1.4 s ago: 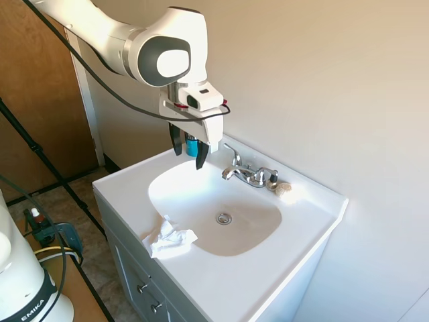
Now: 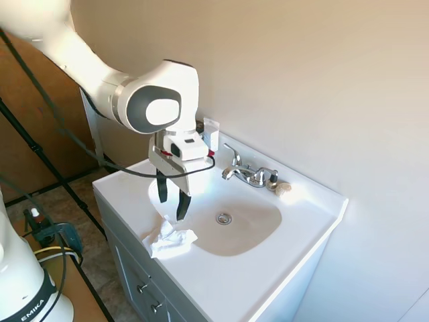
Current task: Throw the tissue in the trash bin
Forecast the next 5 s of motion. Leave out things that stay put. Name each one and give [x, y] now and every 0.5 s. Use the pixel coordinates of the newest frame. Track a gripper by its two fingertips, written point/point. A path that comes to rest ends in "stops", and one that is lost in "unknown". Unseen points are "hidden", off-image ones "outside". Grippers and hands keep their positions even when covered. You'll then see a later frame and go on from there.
crumpled white tissue: [169, 240] [170, 243] [169, 243] [167, 241] [167, 237] [162, 215] [139, 174] [117, 143] [115, 145] [121, 153] [123, 154]
gripper: [181, 216]/[165, 200] [181, 236]/[167, 218] [182, 241]/[169, 223] [180, 237]/[170, 223] [177, 230]/[173, 224] [176, 209]/[176, 209] [140, 155]/[140, 155] [119, 128]/[119, 128] [117, 135]/[117, 135] [123, 144]/[123, 144] [126, 144]/[124, 144]

